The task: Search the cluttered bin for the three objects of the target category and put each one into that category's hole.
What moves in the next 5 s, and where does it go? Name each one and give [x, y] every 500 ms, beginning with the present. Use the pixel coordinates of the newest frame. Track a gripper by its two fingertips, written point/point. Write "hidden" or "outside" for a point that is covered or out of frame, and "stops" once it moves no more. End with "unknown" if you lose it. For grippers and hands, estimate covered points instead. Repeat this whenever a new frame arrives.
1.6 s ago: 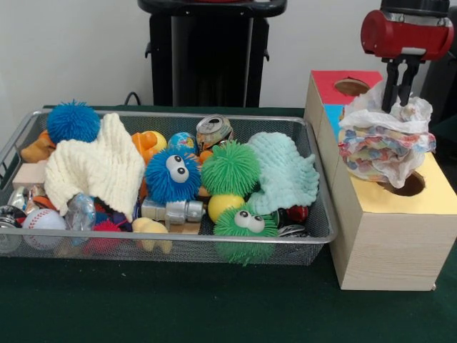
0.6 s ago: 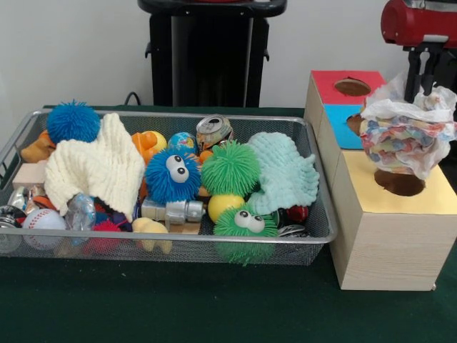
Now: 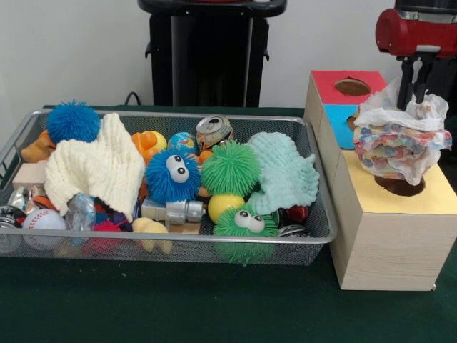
crumpled colorful paper: [401, 134] [400, 137] [400, 137] [405, 136] [410, 135] [413, 134] [416, 134] [418, 134] [415, 135] [393, 140] [387, 141]
robot gripper: [401, 109]/[418, 106] [400, 111]/[416, 109] [401, 112]/[417, 109] [405, 111]/[421, 108] [410, 110]/[425, 108] [413, 109]/[428, 107] [416, 109]/[431, 107] [417, 109]/[433, 107] [414, 110]/[430, 108] [394, 113]/[411, 111] [389, 114]/[405, 111]

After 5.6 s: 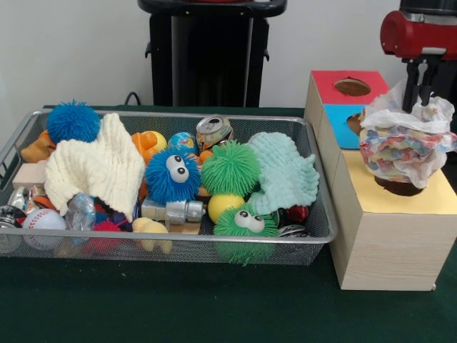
crumpled colorful paper: [406, 137] [413, 135] [414, 135] [417, 135] [426, 135] [423, 136] [400, 139] [388, 140] [392, 139] stops
robot gripper: [407, 111]/[423, 109] [413, 110]/[429, 108] [414, 110]/[429, 108] [417, 110]/[433, 108] [426, 109]/[443, 107] [423, 109]/[440, 107] [400, 111]/[417, 108] [387, 111]/[404, 109] [392, 110]/[408, 108] stops

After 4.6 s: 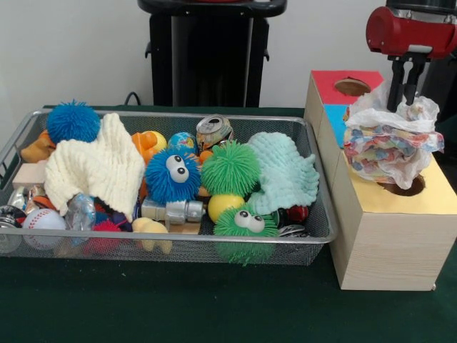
crumpled colorful paper: [392, 138] [394, 137] [403, 135] [412, 133] [414, 136] [413, 140] [414, 141] [412, 143] [407, 149] [402, 152] [402, 152]
robot gripper: [391, 110]/[408, 108] [393, 110]/[410, 108] [402, 108]/[418, 106] [411, 107]/[427, 105] [413, 110]/[428, 107] [413, 114]/[428, 111] [413, 115]/[429, 112] [411, 116]/[429, 112] [403, 117]/[430, 115] [395, 116]/[432, 118] [402, 103]/[438, 107]

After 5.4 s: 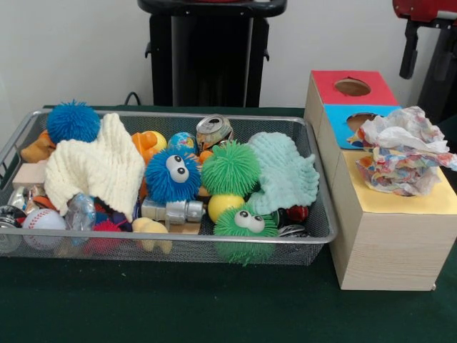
robot gripper: [406, 77]/[443, 81] [415, 58]/[432, 60] [410, 56]/[422, 58] [400, 72]/[413, 73] [398, 82]/[411, 84] [401, 84]/[413, 85] [403, 85]/[415, 86] [409, 87]/[421, 89] [410, 106]/[421, 108] [408, 119]/[420, 120] [410, 124]/[421, 125]

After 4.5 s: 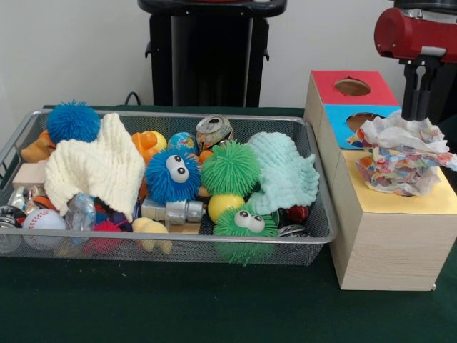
robot gripper: [408, 119]/[420, 120] [410, 124]/[421, 125] [412, 129]/[424, 130] [407, 133]/[419, 134] [398, 137]/[411, 138] [402, 141]/[414, 142] [406, 141]/[418, 142] [399, 148]/[411, 149] [391, 155]/[404, 156] [389, 158]/[401, 159] [392, 160]/[404, 162]

